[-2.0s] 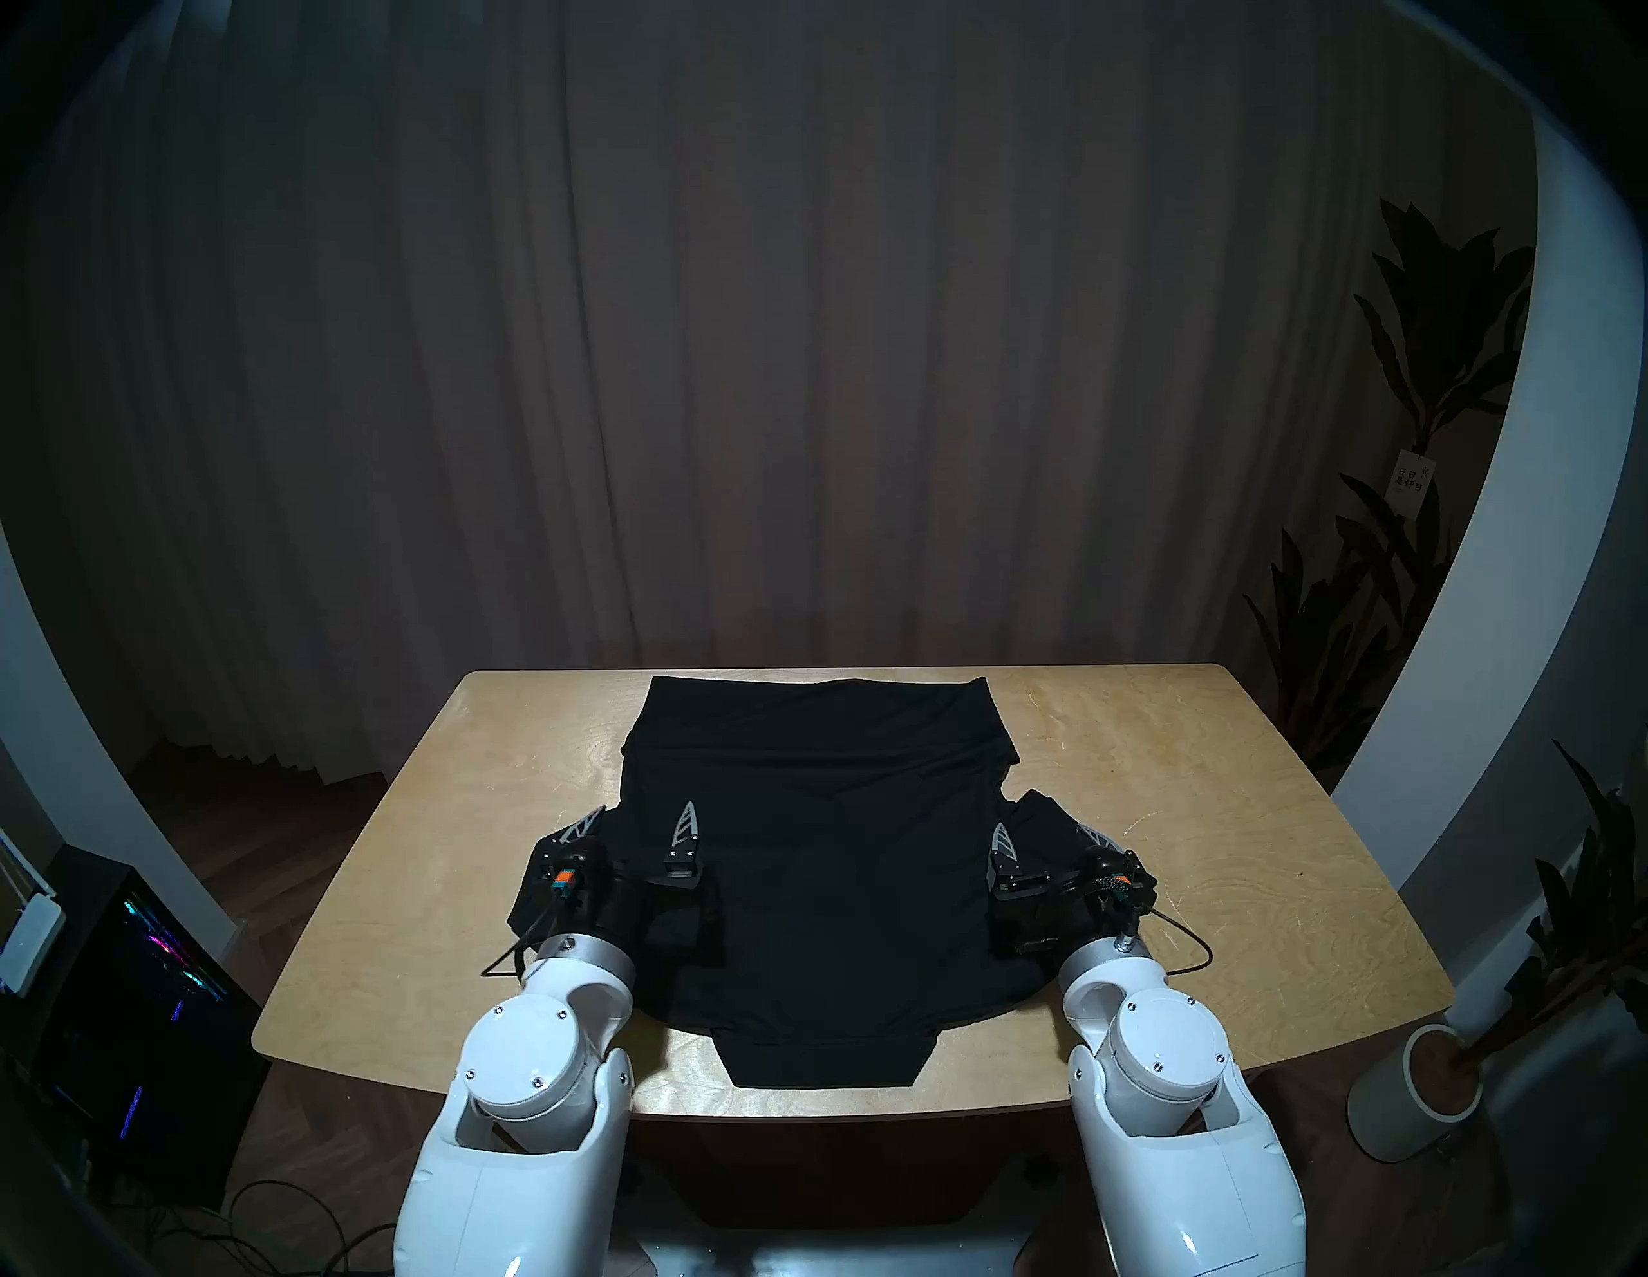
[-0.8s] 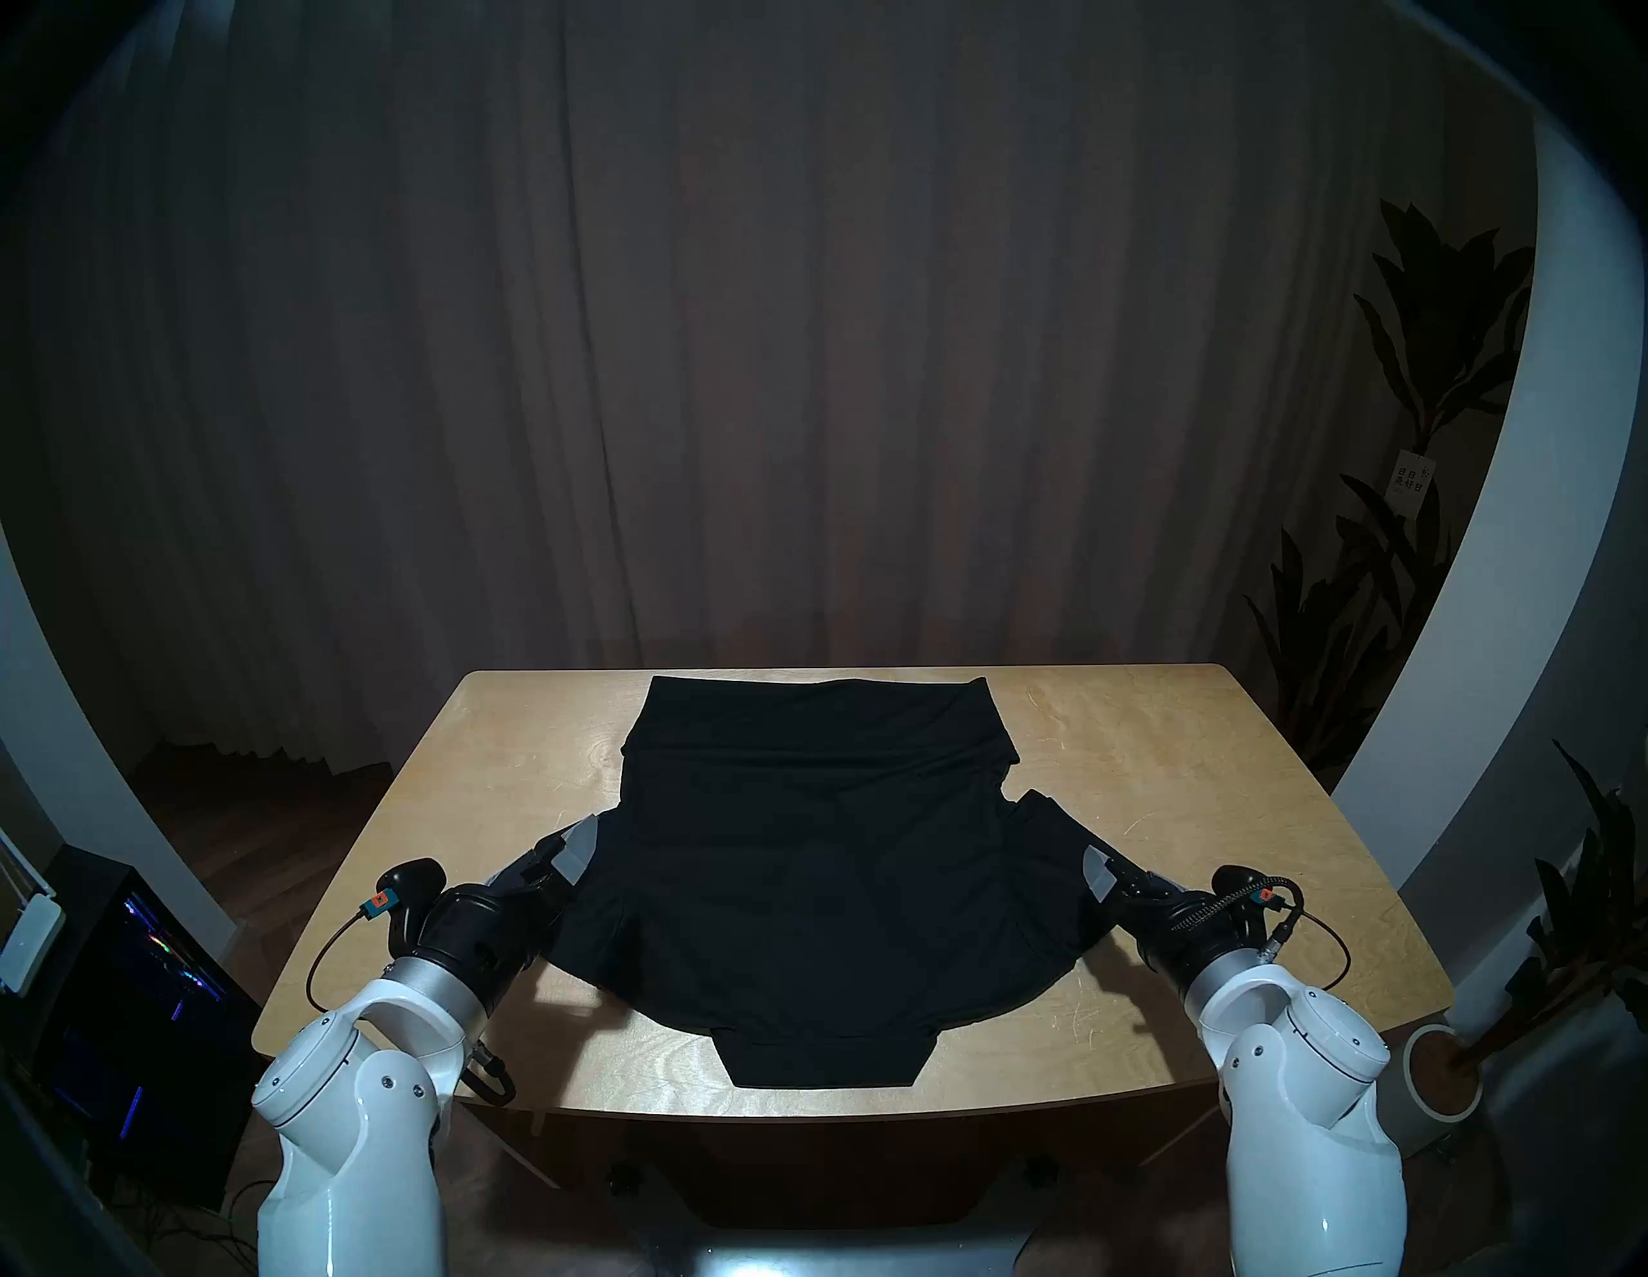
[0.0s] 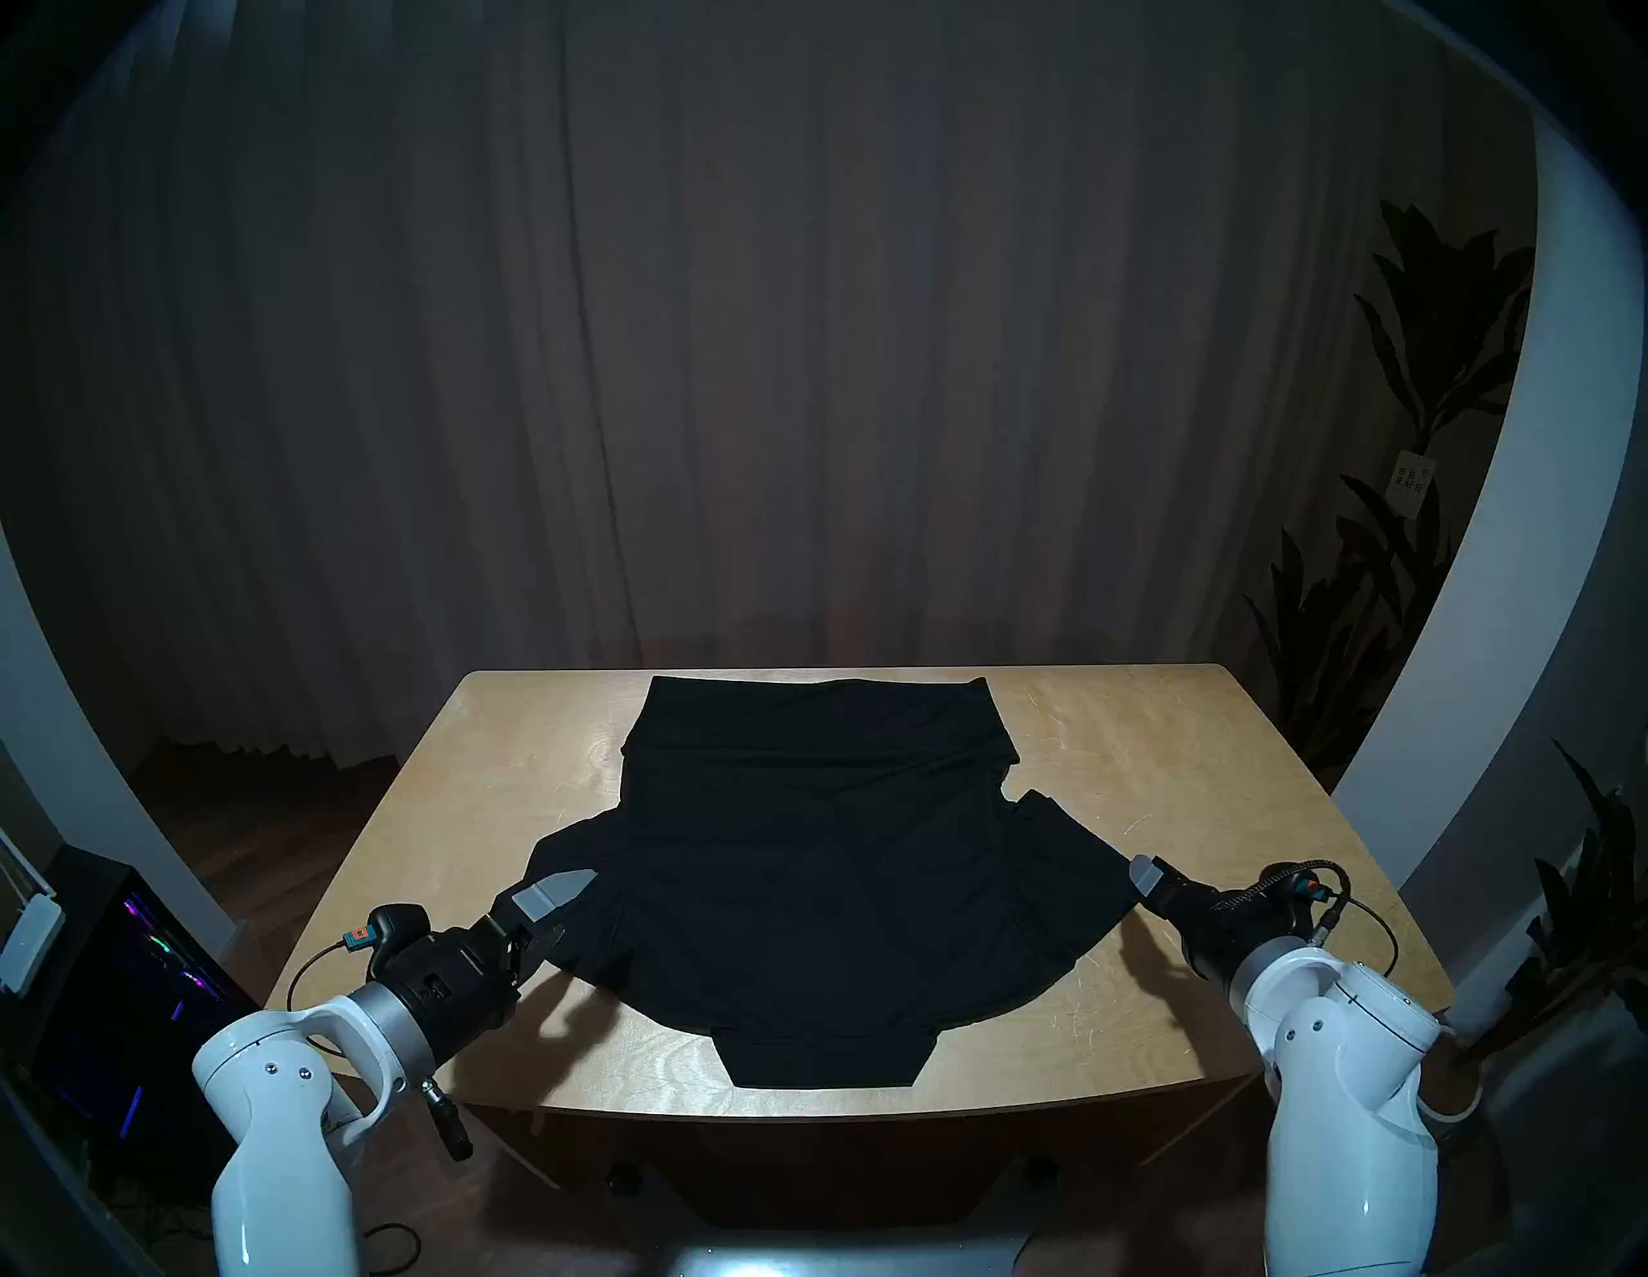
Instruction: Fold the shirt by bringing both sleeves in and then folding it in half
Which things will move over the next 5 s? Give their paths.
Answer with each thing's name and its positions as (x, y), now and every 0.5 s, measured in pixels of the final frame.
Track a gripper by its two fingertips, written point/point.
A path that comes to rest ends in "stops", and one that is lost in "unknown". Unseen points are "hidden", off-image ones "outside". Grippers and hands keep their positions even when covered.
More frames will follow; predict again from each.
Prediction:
robot's left gripper: (565, 930)/(592, 881) (551, 946)/(576, 887) (556, 940)/(581, 878) (556, 945)/(583, 881) (543, 949)/(568, 883) (541, 946)/(565, 880) (535, 959)/(560, 892) (522, 970)/(544, 902) (517, 975)/(537, 907) (505, 988)/(522, 919) (510, 992)/(527, 923)
robot's right gripper: (1190, 895)/(1134, 859) (1168, 916)/(1120, 873) (1162, 906)/(1115, 861) (1148, 886)/(1099, 843) (1133, 879)/(1083, 838) (1099, 878)/(1069, 854) (1057, 869)/(1055, 868) (1033, 834)/(1031, 833) (968, 813)/(966, 812) (908, 834)/(906, 834) (912, 845)/(861, 844)

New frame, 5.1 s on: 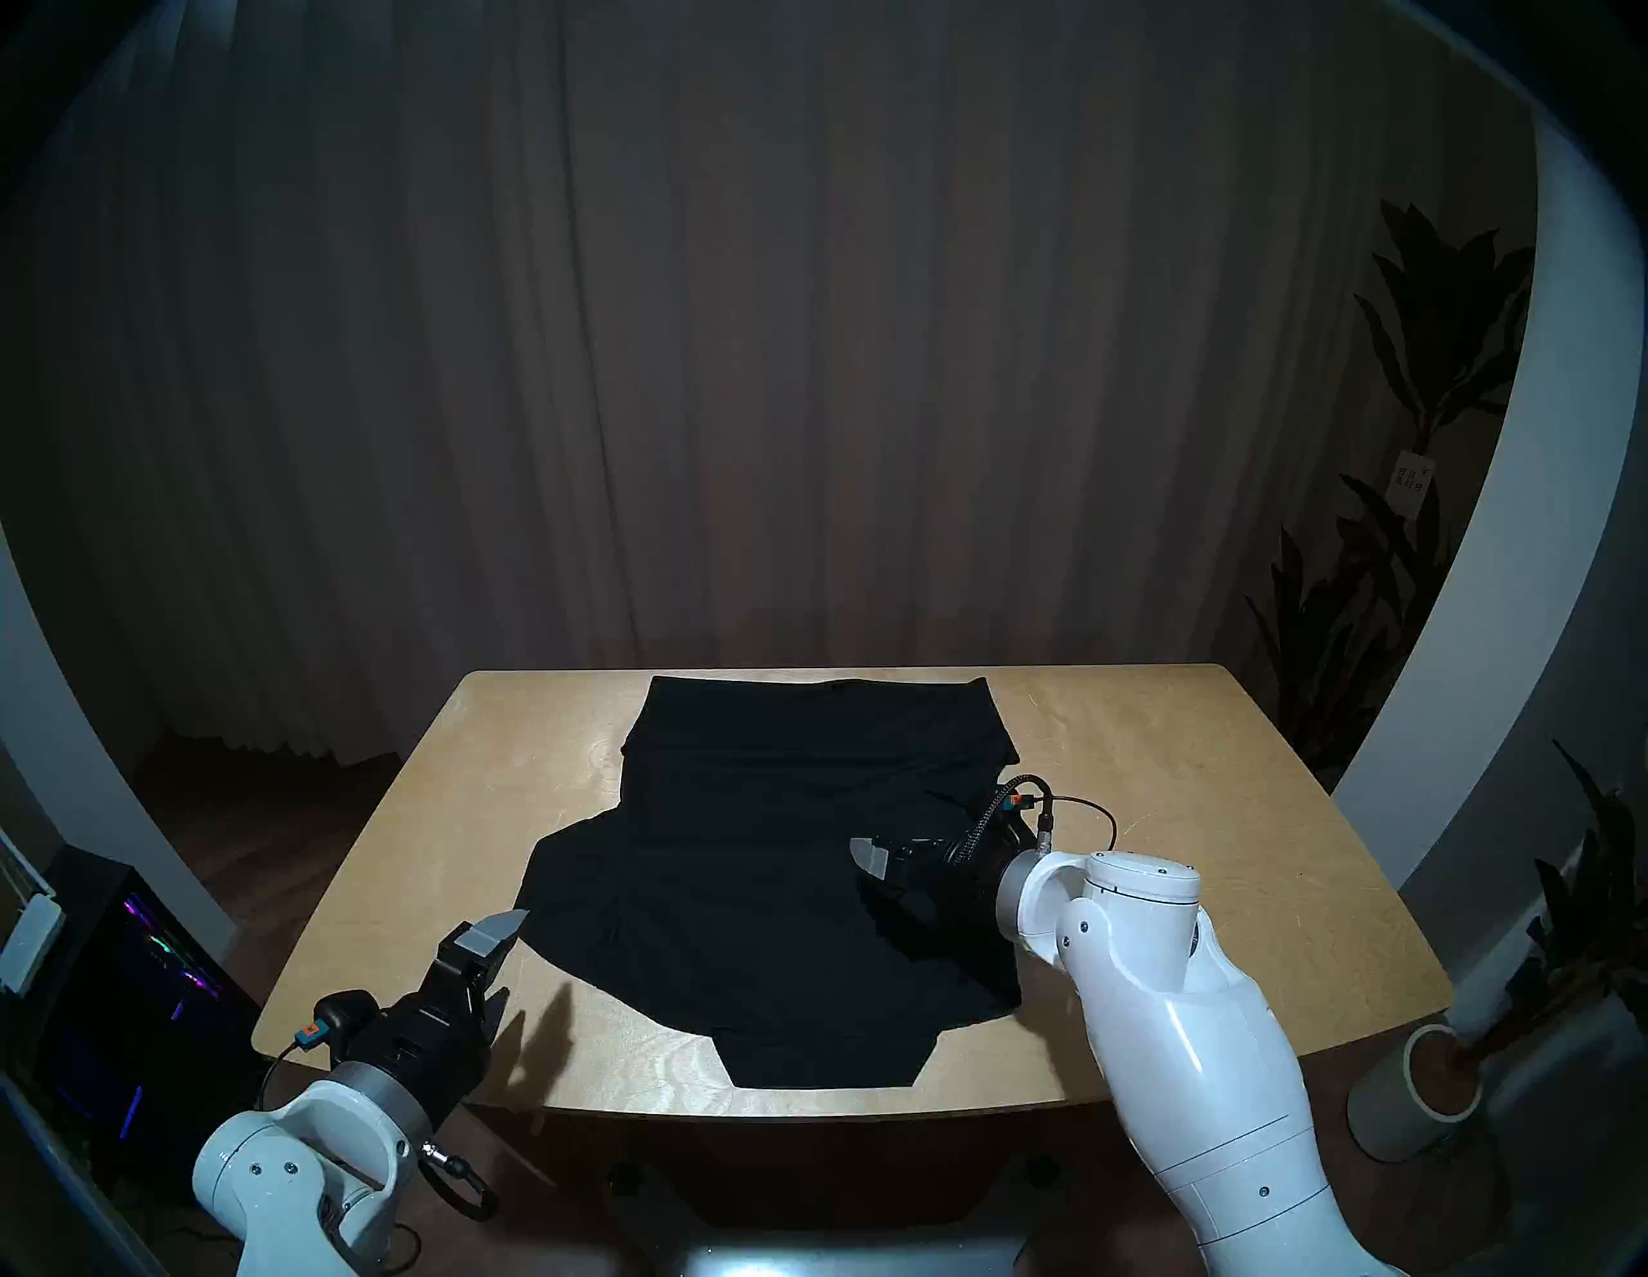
robot's left gripper: (510, 989)/(526, 920) (499, 985)/(514, 913) (507, 965)/(541, 900) (535, 943)/(566, 881) (548, 921)/(582, 862) (510, 942)/(548, 881) (519, 939)/(553, 875) (531, 920)/(568, 860) (553, 898)/(555, 896) (586, 848)/(587, 846) (664, 831)/(665, 829)
robot's right gripper: (908, 844)/(852, 843) (908, 806)/(858, 802) (947, 775)/(899, 764) (965, 781)/(916, 768) (985, 795)/(936, 778) (980, 792)/(932, 775) (976, 789)/(927, 771) (988, 785)/(940, 766) (1004, 785)/(957, 762) stops

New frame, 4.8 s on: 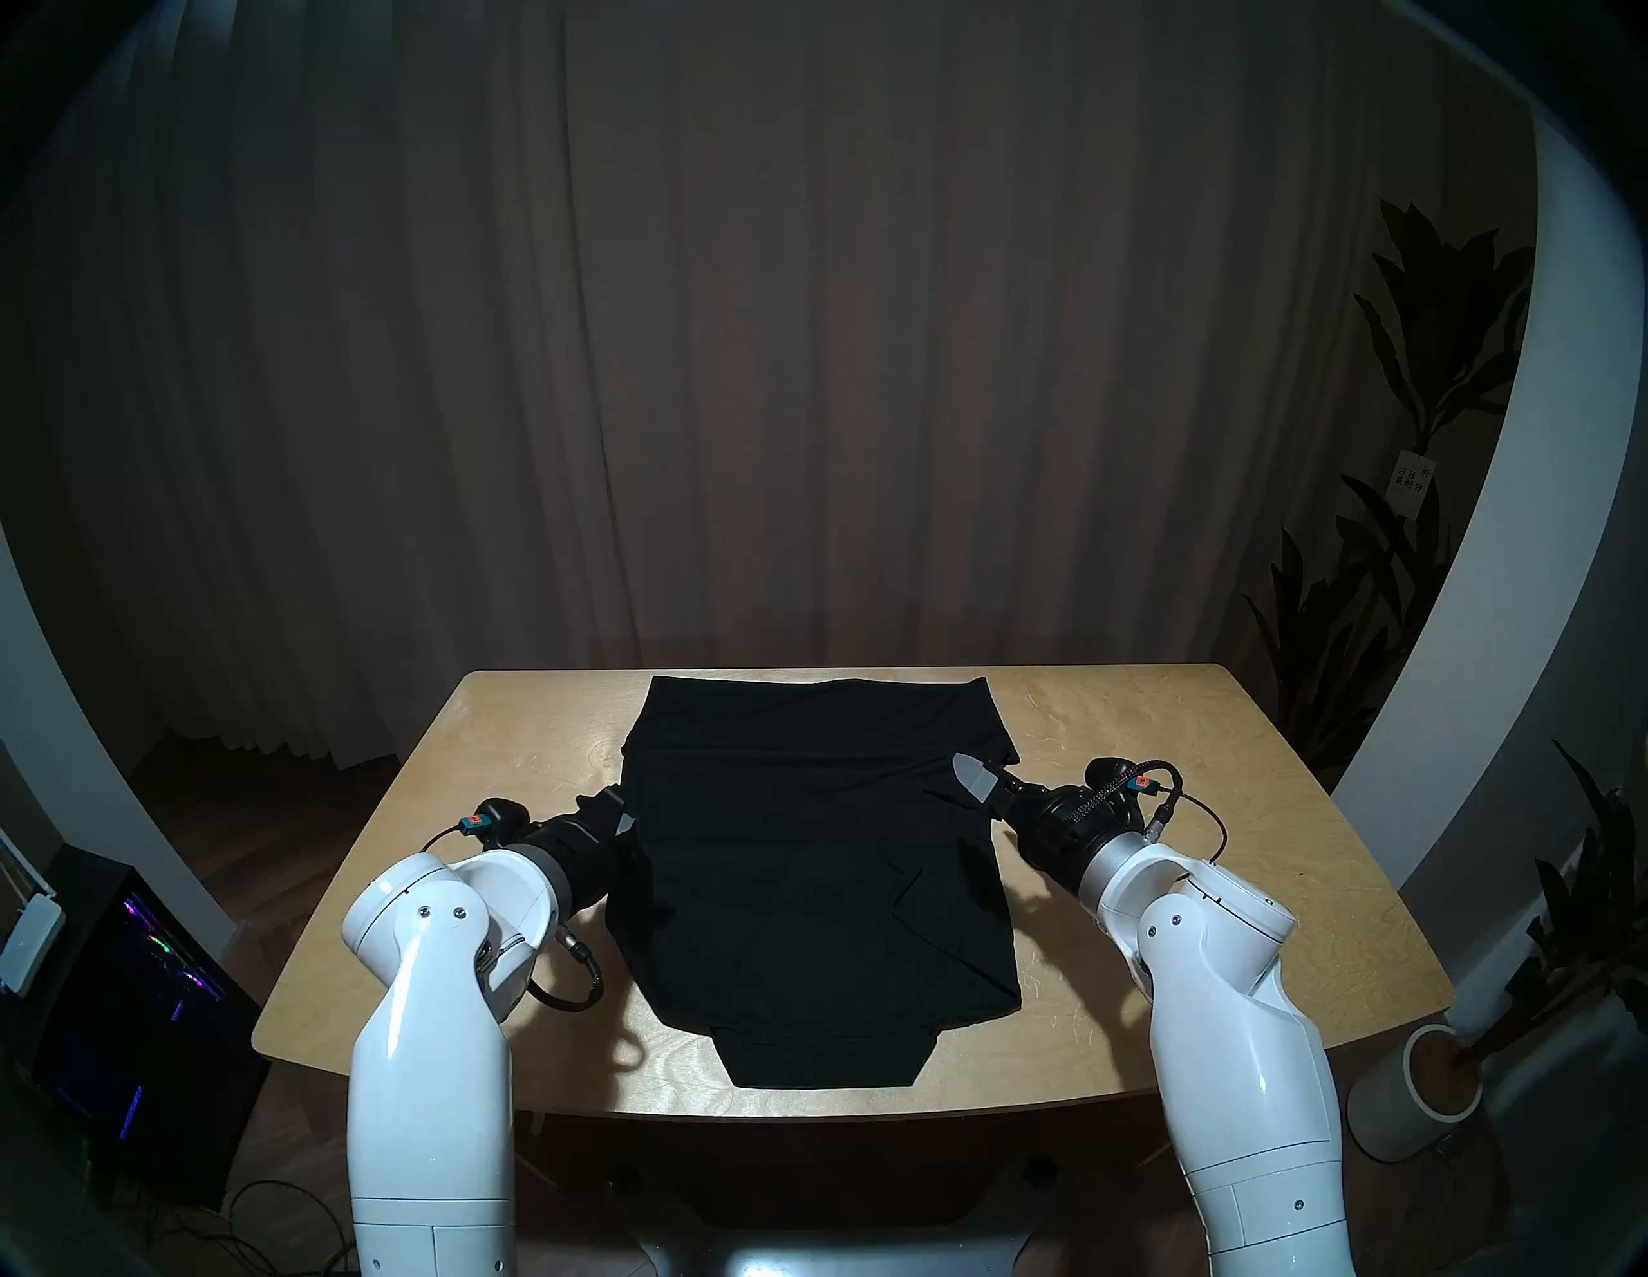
robot's left gripper: (626, 825)/(628, 823) (710, 850)/(714, 846) (706, 863)/(757, 820) (740, 861)/(784, 816) (665, 829)/(713, 784) (683, 870)/(732, 827) (708, 861)/(757, 821) (765, 849)/(814, 811) (725, 804)/(771, 762) (603, 855)/(650, 810) (604, 918)/(643, 875)
robot's right gripper: (1002, 781)/(955, 758) (1018, 785)/(972, 762) (1034, 787)/(988, 763) (1026, 784)/(978, 763) (1025, 786)/(978, 764) (1016, 782)/(968, 761) (1025, 780)/(977, 758) (1026, 782)/(979, 760) (1028, 786)/(981, 764) (1044, 819)/(995, 801) (1058, 874)/(1009, 861)

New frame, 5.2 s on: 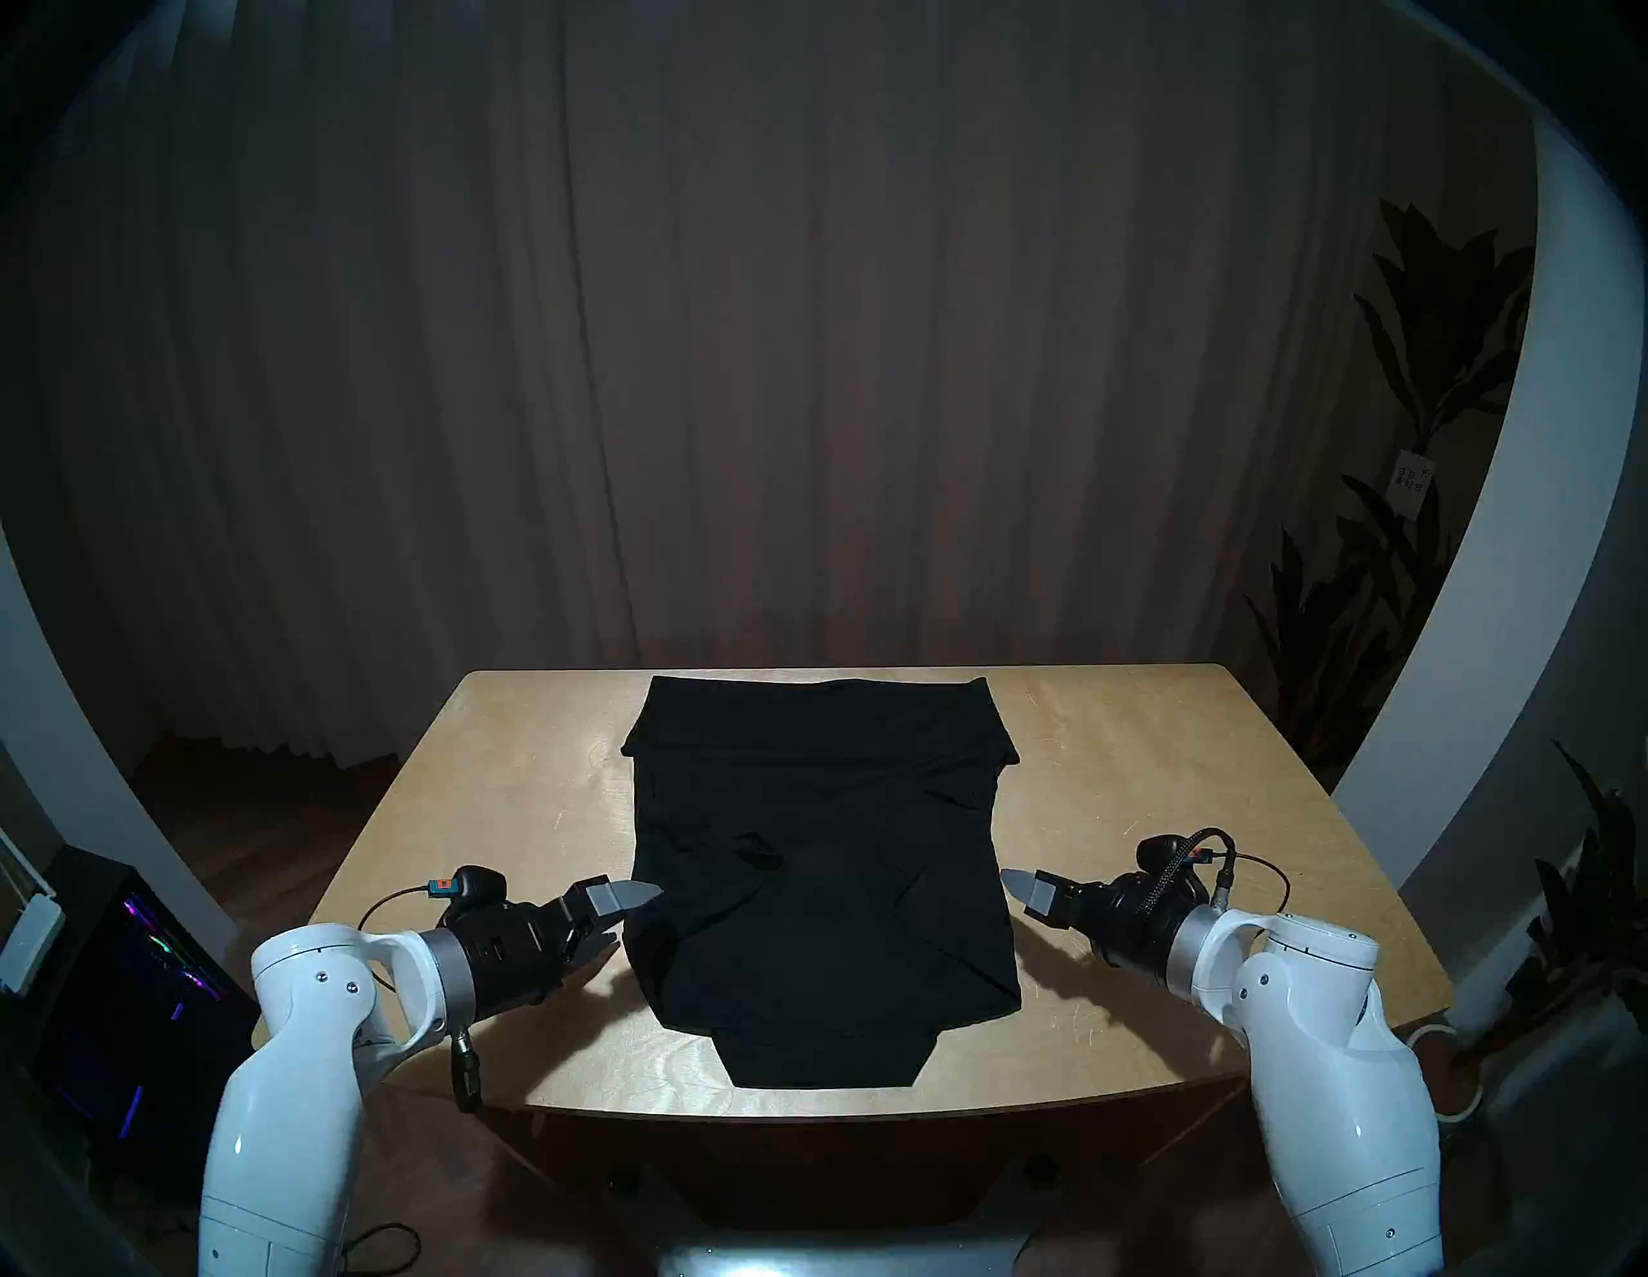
robot's left gripper: (618, 937)/(657, 896) (633, 931)/(674, 902) (641, 932)/(681, 912) (658, 925)/(694, 907) (677, 940)/(693, 932) (668, 958)/(696, 944) (674, 952)/(675, 952) (664, 933)/(665, 932) (653, 943)/(654, 942) (639, 960)/(640, 959) (615, 916)/(616, 914)
robot's right gripper: (1050, 883)/(1001, 873) (1029, 886)/(978, 883) (1010, 897)/(961, 898) (981, 896)/(934, 894) (960, 905)/(937, 903) (977, 904)/(945, 903) (973, 911)/(972, 911) (1004, 865)/(1003, 865) (1033, 853)/(1033, 853) (1043, 861)/(1043, 861) (1041, 831)/(1040, 831)

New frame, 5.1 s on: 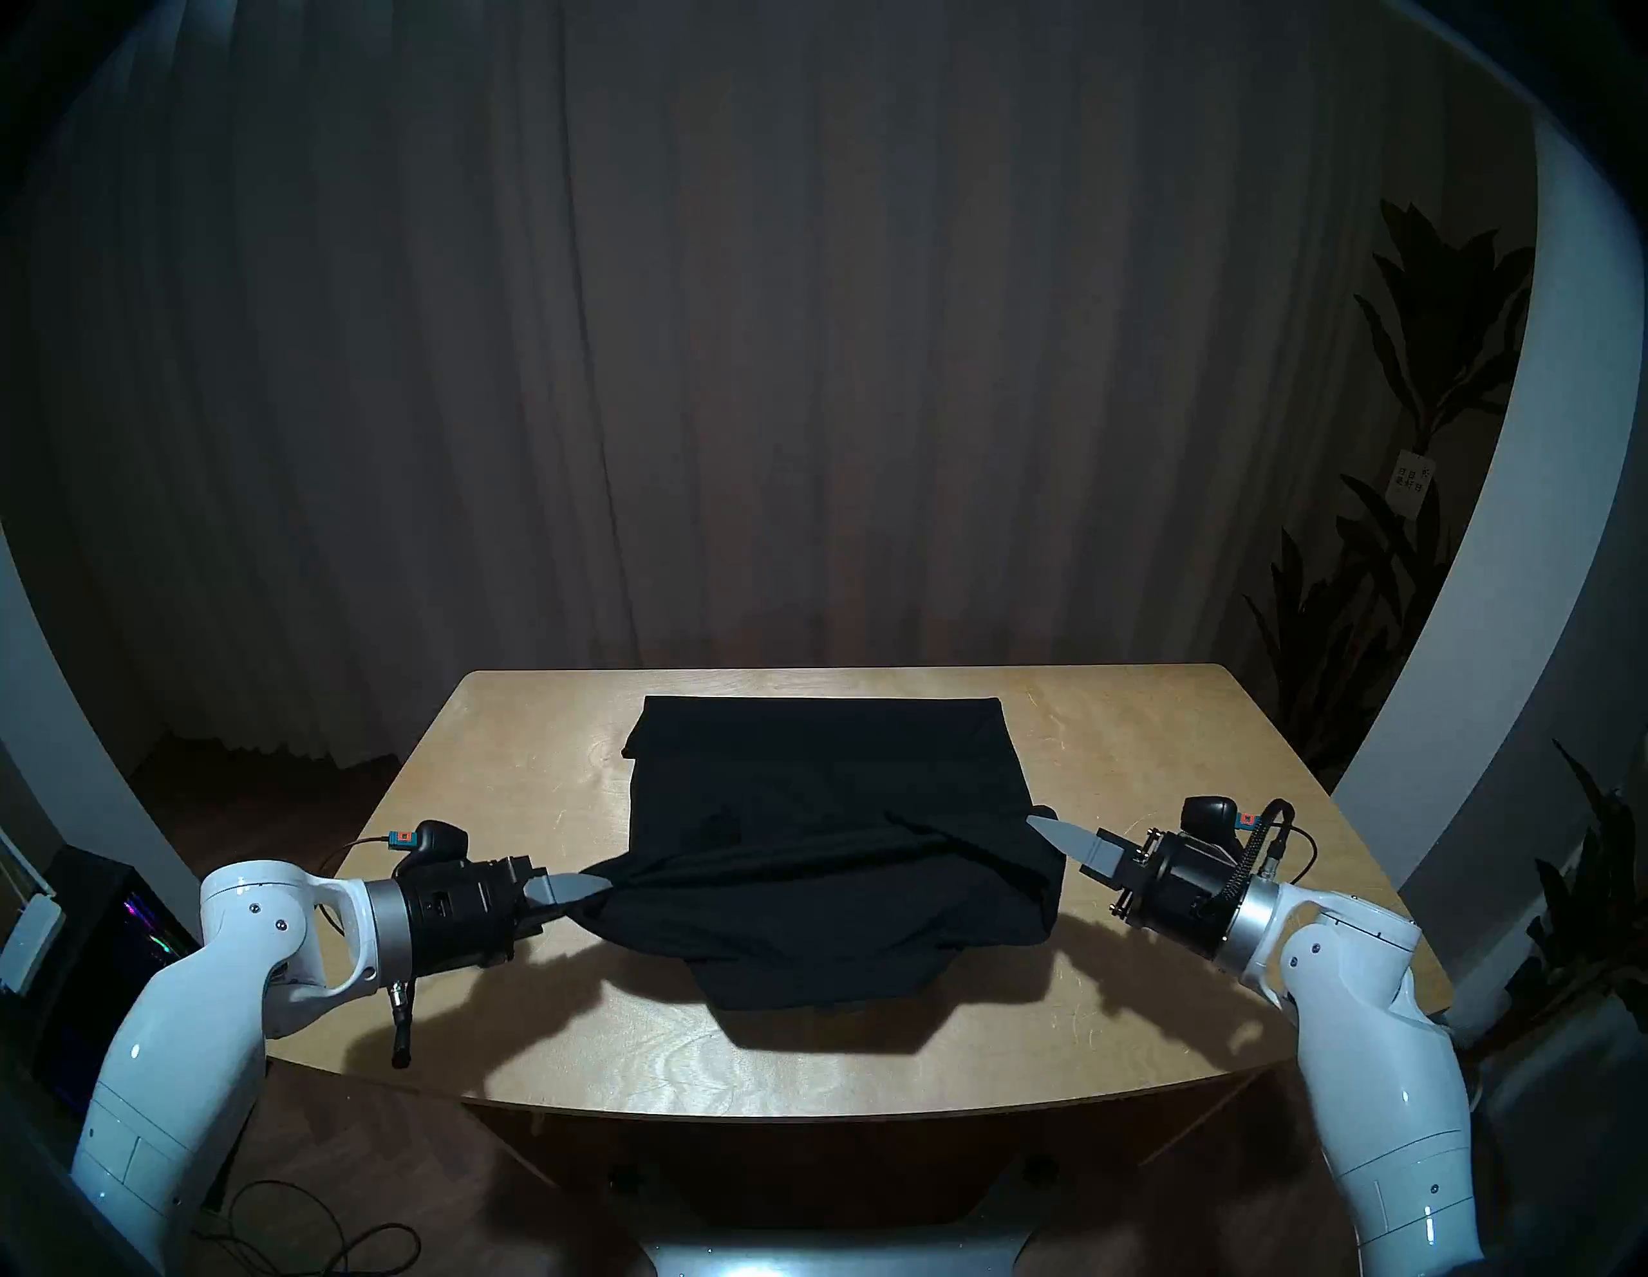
black shirt: (824, 847) (822, 812) (821, 785) (821, 772) (822, 762) (824, 757) stops
robot's left gripper: (608, 896)/(609, 895) (614, 821)/(615, 820) (622, 793)/(623, 792) (616, 751)/(618, 750) (637, 734)/(638, 733) (645, 716)/(646, 715) (661, 702)/(662, 701) (673, 696)/(675, 695) (670, 688)/(672, 686) (665, 698)/(666, 697) (660, 715)/(665, 710)
robot's right gripper: (1033, 823)/(1032, 823) (1010, 782)/(1009, 781) (1001, 731)/(1000, 730) (999, 708)/(998, 707) (985, 688)/(984, 687) (983, 679)/(981, 679) (993, 681)/(991, 680) (994, 686)/(993, 685) (977, 695)/(975, 695) (960, 693)/(958, 693) (962, 691)/(960, 690)

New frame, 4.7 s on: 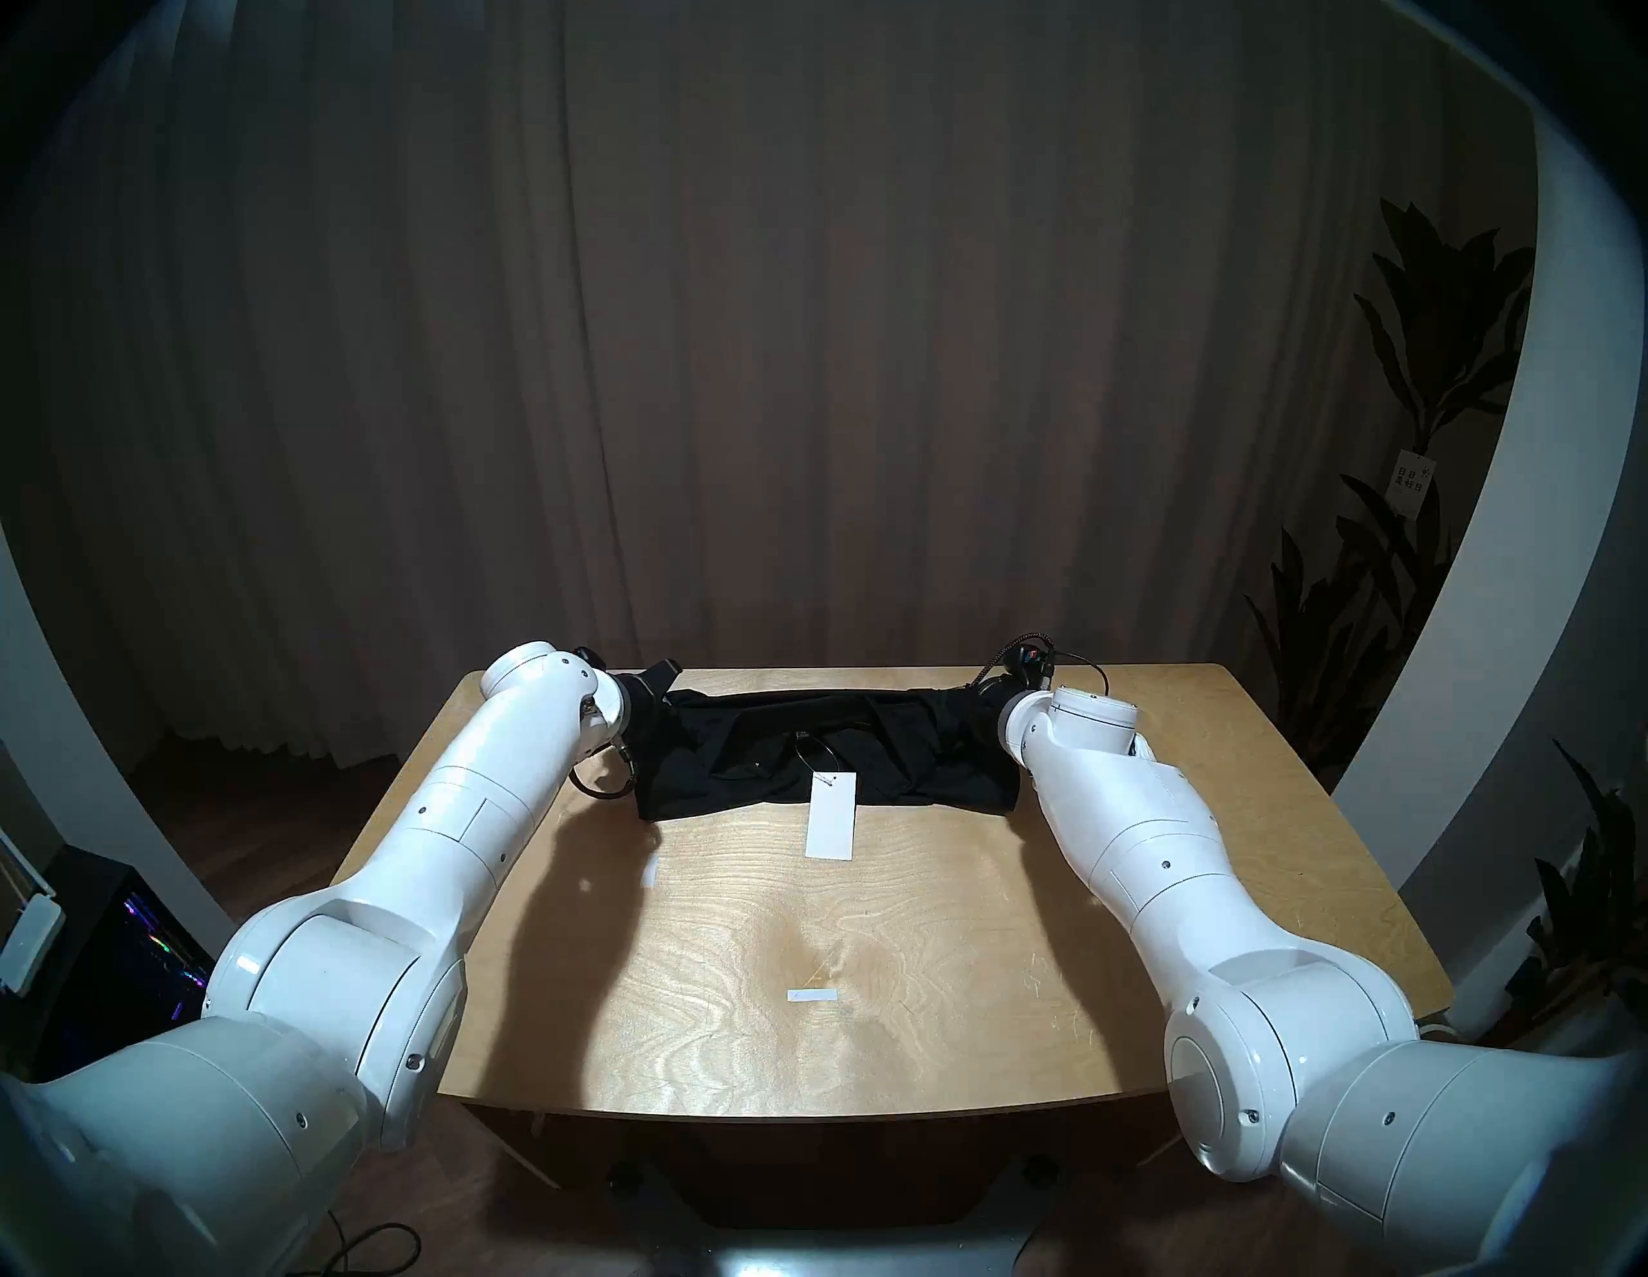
robot's left gripper: (666, 710)/(667, 708) (647, 716)/(662, 704) (615, 721)/(659, 685) (602, 707)/(638, 679) (595, 692)/(639, 659) (617, 741)/(659, 709) (609, 722)/(649, 693) (595, 723)/(633, 698) (591, 743)/(627, 722) stops
robot's right gripper: (958, 692)/(956, 692) (969, 691)/(967, 691) (988, 693)/(979, 692) (1029, 675)/(973, 673) (1035, 640)/(982, 640) (1026, 709)/(977, 709) (1024, 739)/(979, 741) (1066, 686)/(1021, 687) (1068, 702)/(1018, 700) (1067, 724)/(1016, 712) (1055, 744)/(1005, 721)

